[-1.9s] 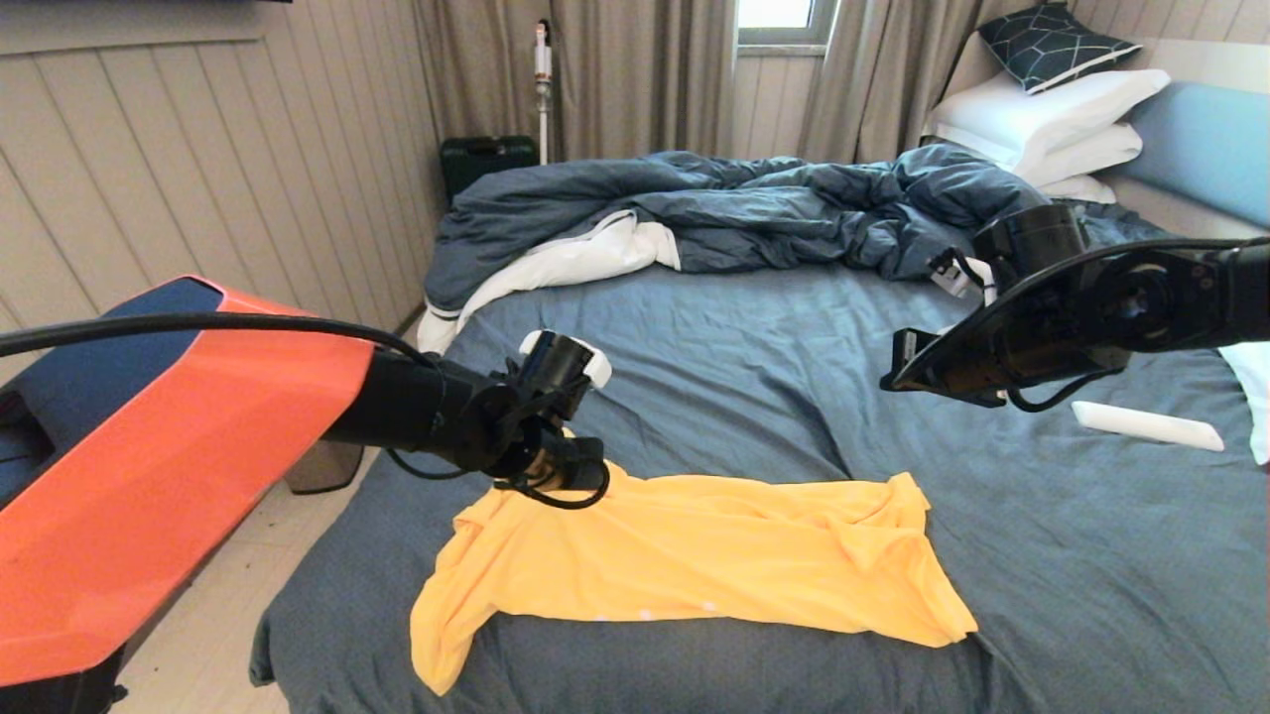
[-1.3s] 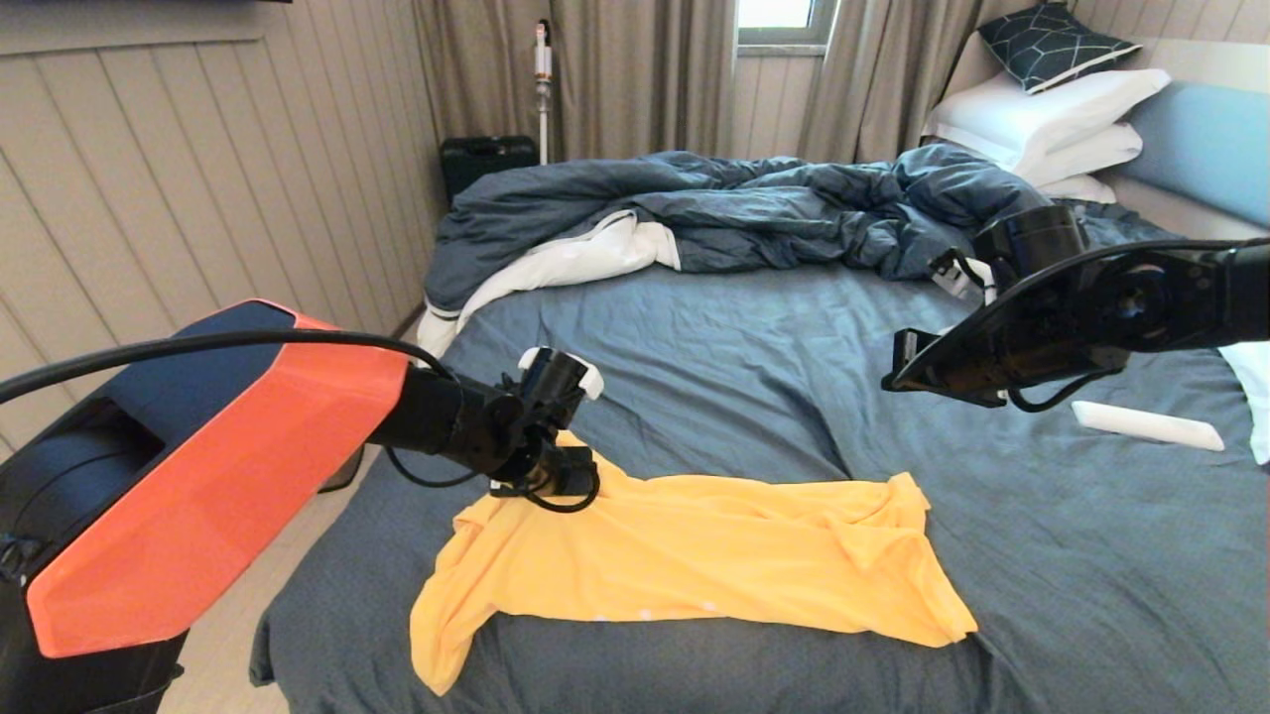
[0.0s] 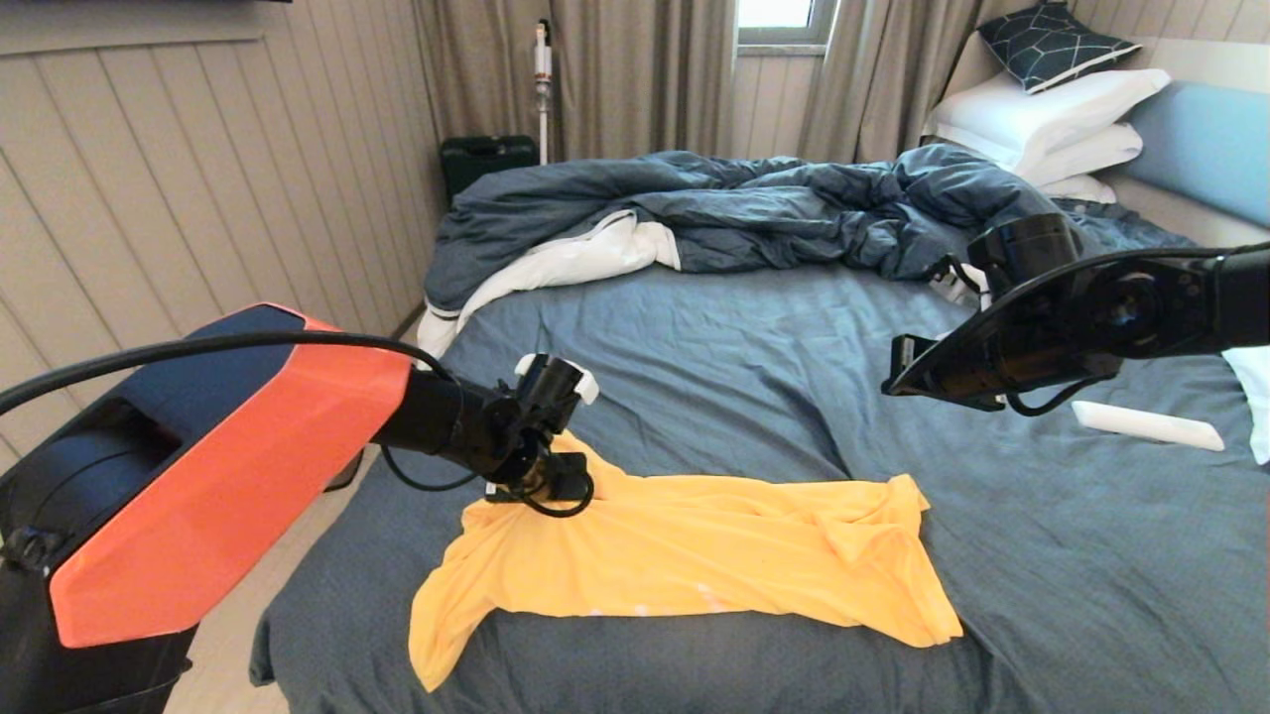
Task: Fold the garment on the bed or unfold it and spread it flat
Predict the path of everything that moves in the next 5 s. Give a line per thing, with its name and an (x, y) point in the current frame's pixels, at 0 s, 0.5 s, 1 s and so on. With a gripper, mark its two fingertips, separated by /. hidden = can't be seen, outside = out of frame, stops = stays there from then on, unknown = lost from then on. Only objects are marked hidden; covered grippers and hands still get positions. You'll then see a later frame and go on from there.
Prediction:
yellow T-shirt: (671, 549) (654, 558) stops
robot's left gripper: (543, 488)/(546, 488) (515, 511)/(519, 511) (521, 537)/(525, 537) (515, 548)/(542, 551) (494, 507)/(564, 513) (497, 460)/(542, 461) (540, 459)/(542, 459) (535, 464)/(556, 465) (524, 470)/(582, 475) (524, 484)/(585, 490) (557, 479)/(560, 479)

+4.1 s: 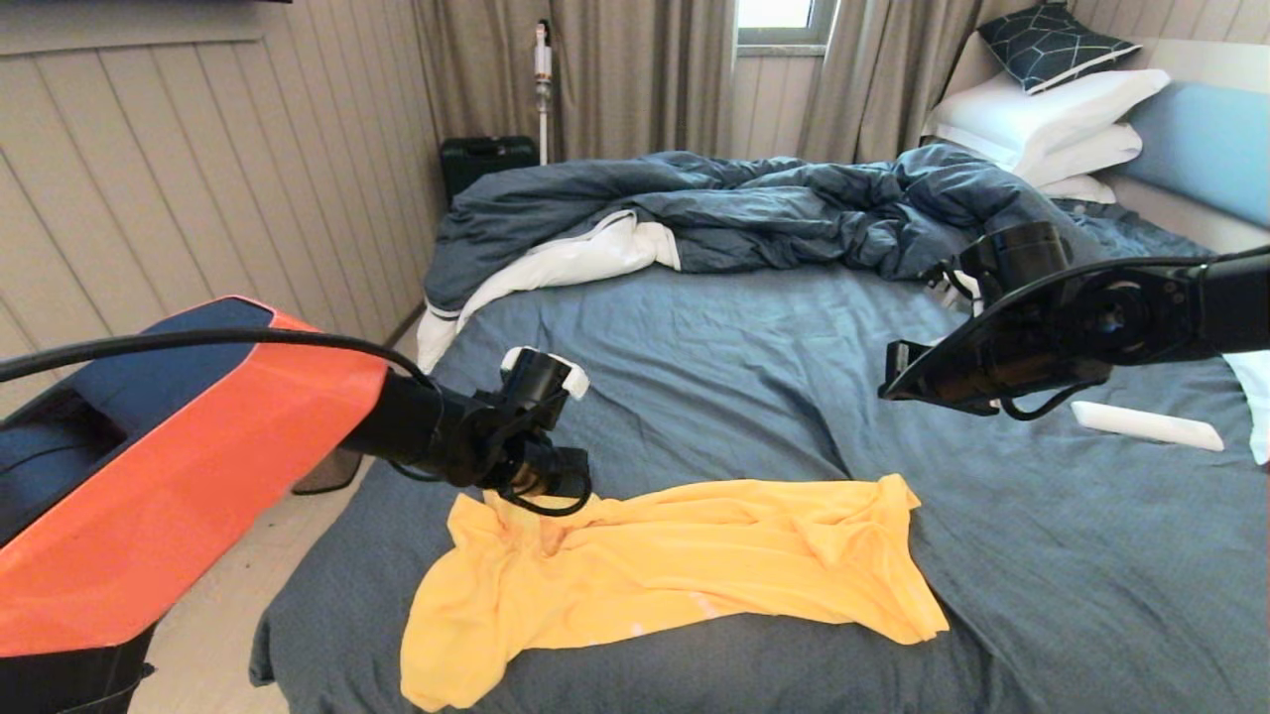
yellow T-shirt: (647, 565) (647, 564) (647, 562) (646, 558) (643, 549) (639, 545) (635, 543) (633, 543) (633, 543) (633, 543) (646, 555)
robot's left gripper: (523, 474)/(583, 479) (528, 486)/(582, 491) (559, 472)/(562, 472) (569, 429)/(571, 429) (549, 400)/(551, 400) (543, 404)/(545, 404) (532, 409)/(534, 409) (529, 414)/(531, 413) stops
robot's right gripper: (883, 392)/(885, 393) (881, 396)/(884, 396) (881, 397)/(883, 398) (881, 397)/(883, 398) (879, 400)/(882, 401) (876, 404)/(879, 404) (817, 438)/(819, 438) (761, 459)/(764, 459) (715, 494)/(717, 493) (702, 522)/(705, 521) (740, 594)/(743, 593)

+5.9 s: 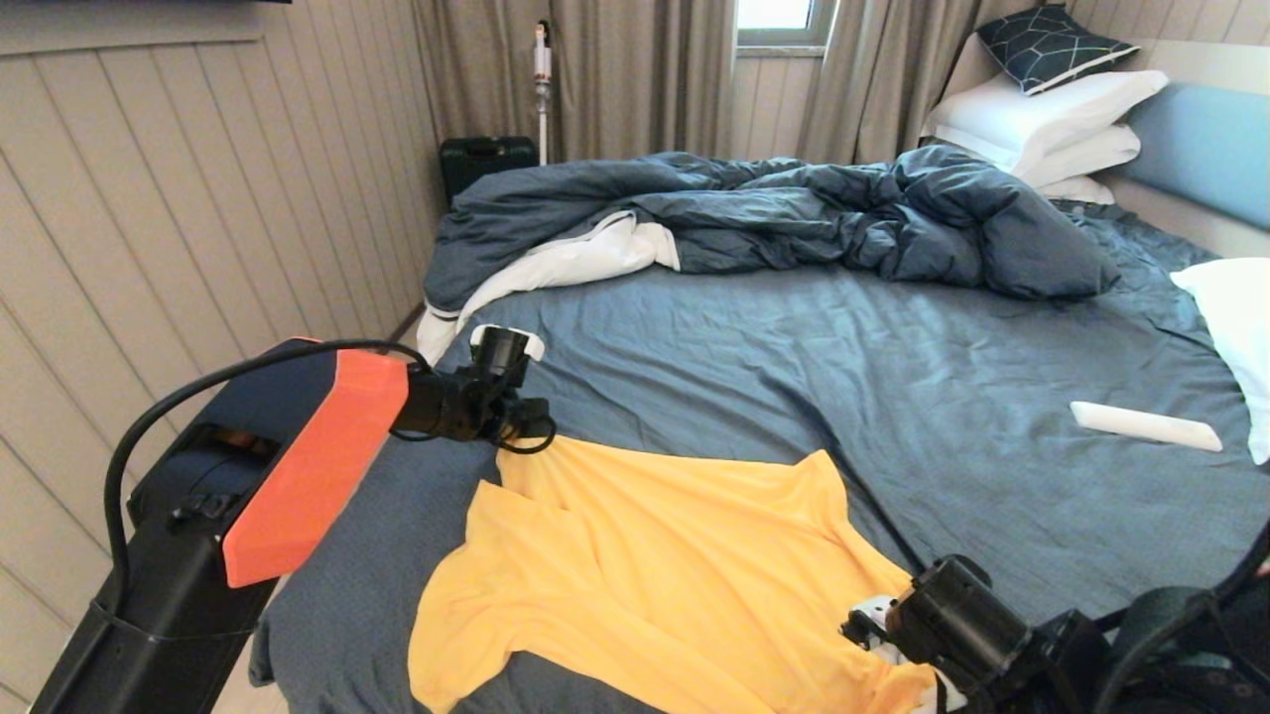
robot's left gripper: (514, 421)/(516, 421) (513, 415)/(516, 415) (516, 399)/(518, 399) (520, 393)/(523, 393) (520, 395)/(522, 395) (518, 398)/(520, 398) (513, 400)/(516, 400) stops
robot's right gripper: outside outside (795, 538)/(797, 538) (772, 490)/(775, 490) (816, 463)/(819, 464) (863, 457)/(866, 457) (845, 474)/(850, 477) (809, 453)/(854, 475) (779, 455)/(837, 483) (760, 445)/(823, 477) (770, 463)/(796, 475)

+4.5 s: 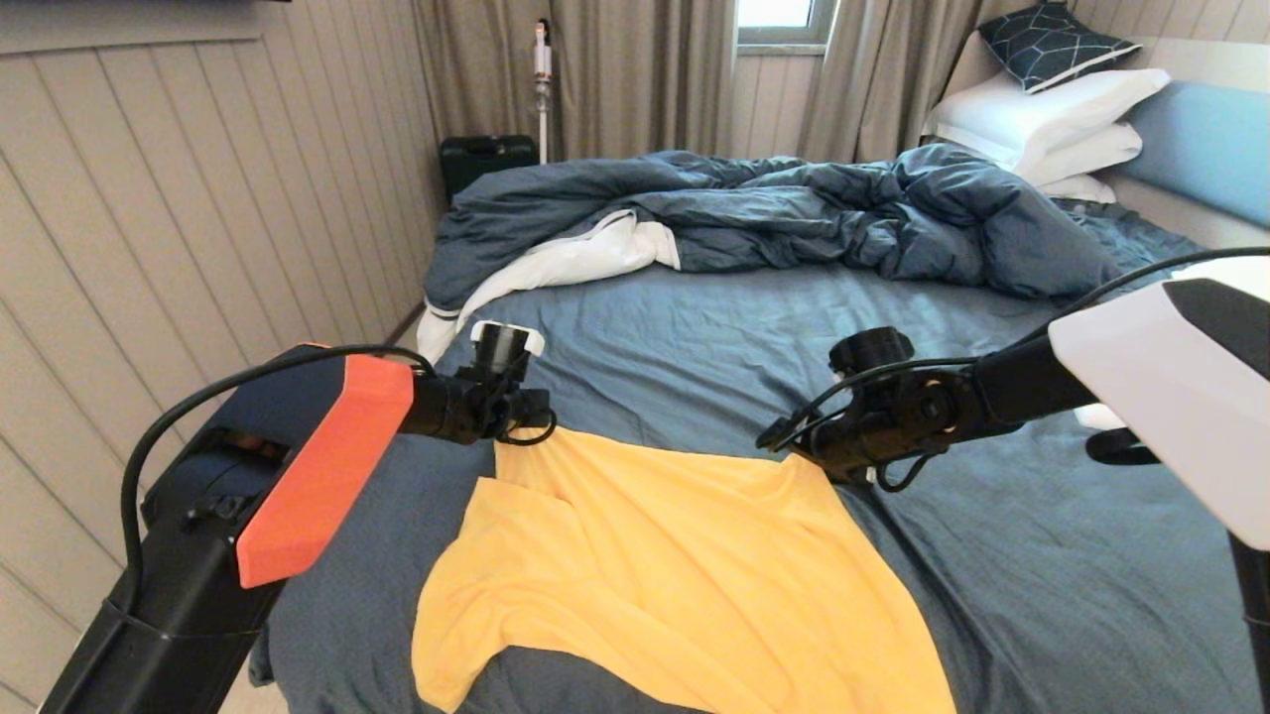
yellow T-shirt: (679, 575) (679, 575) (680, 567) (686, 551) (696, 527) (709, 521) (721, 527) (722, 531) (723, 536) stops
robot's left gripper: (514, 405)/(516, 405) (515, 407)/(517, 407) (516, 399)/(518, 399) (522, 372)/(525, 372) (526, 339)/(528, 339) (545, 349)/(548, 349) (565, 368)/(567, 368) (569, 372)/(571, 373) (561, 383)/(585, 385) (534, 357)/(587, 360) (493, 359)/(560, 361)
robot's right gripper: (758, 445)/(821, 477) (773, 464)/(793, 474) (792, 447)/(795, 449) (820, 412)/(823, 414) (851, 373)/(854, 374) (897, 380)/(899, 382) (914, 406)/(916, 407) (910, 415)/(912, 416) (910, 416)/(912, 417) (908, 416)/(911, 417) (923, 409)/(926, 410)

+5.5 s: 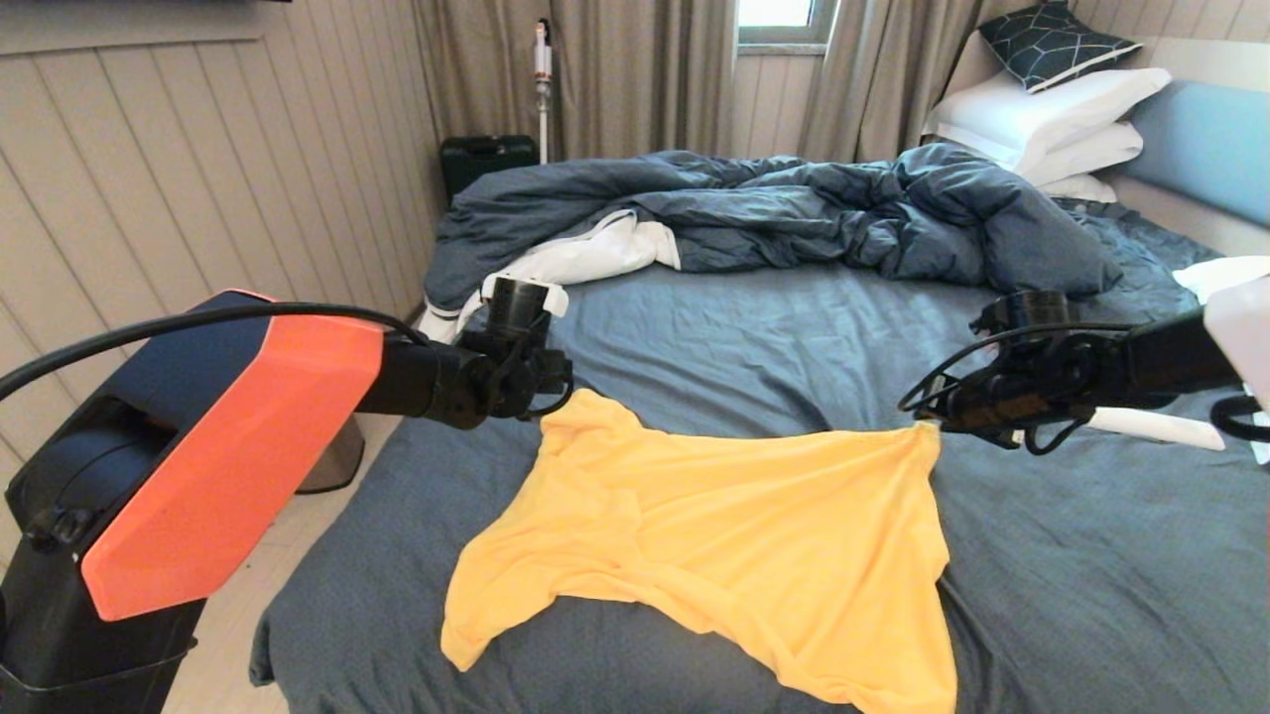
robot's left gripper: (484, 362)/(559, 365) (494, 375)/(570, 379) (497, 429)/(581, 428) (515, 452)/(613, 449) (441, 445)/(543, 442) (326, 354)/(428, 342) (344, 331)/(447, 319) (412, 359)/(508, 354) (473, 391)/(543, 392) (556, 422)/(558, 422) (574, 462)/(608, 461)
robot's right gripper: (917, 414)/(940, 424) (919, 397)/(974, 420) (884, 373)/(956, 401) (868, 351)/(944, 378) stops

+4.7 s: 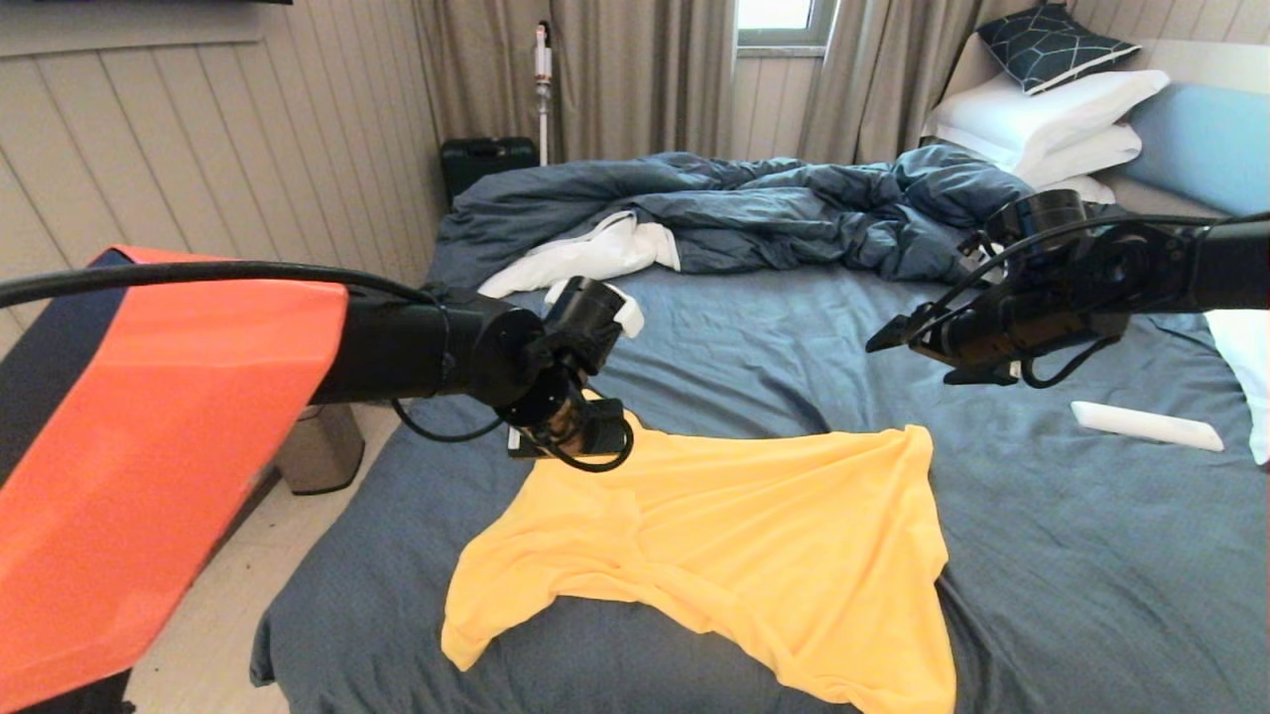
robot's left gripper: (576, 444)/(579, 444) (565, 469)/(617, 467) (530, 473)/(599, 469) (519, 477)/(594, 471) (531, 472)/(576, 468) (548, 472)/(552, 471) (538, 475)/(541, 474) (543, 474)/(546, 474) (545, 474)/(548, 474) (547, 469)/(550, 468) (522, 470)/(572, 465)
robot's right gripper: (868, 348)/(945, 377) (868, 348)/(945, 378) (865, 352)/(942, 381) (863, 357)/(939, 386) (861, 359)/(937, 387) (861, 360)/(937, 389) (860, 362)/(936, 391) (786, 379)/(855, 401) (746, 420)/(754, 421) (704, 461)/(707, 461) (696, 468)/(698, 468)

